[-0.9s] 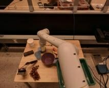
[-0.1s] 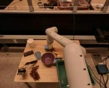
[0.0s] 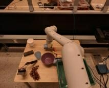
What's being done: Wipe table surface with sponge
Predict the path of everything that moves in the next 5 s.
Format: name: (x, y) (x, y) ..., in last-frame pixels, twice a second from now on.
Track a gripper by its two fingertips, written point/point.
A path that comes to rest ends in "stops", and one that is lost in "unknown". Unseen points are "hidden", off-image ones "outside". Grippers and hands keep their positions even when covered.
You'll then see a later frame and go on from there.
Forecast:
blue sponge: (47, 46) (42, 46) (40, 50) (43, 52) (44, 49) (42, 48) (38, 51) (43, 52) (48, 50) (45, 48) (40, 48)
robot's right gripper: (47, 45)/(47, 45) (43, 44)/(43, 43) (40, 49)/(40, 48) (44, 50)/(44, 50) (47, 48)/(47, 47) (43, 46)/(42, 45) (38, 49)/(38, 49) (43, 50)/(43, 50) (50, 49)/(49, 48) (46, 46)/(46, 45) (39, 46)/(39, 45)

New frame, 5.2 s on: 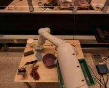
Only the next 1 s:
blue sponge: (38, 48) (44, 51) (49, 47)
robot's right gripper: (39, 47)/(39, 46) (45, 50)/(44, 49) (49, 46)/(49, 46)

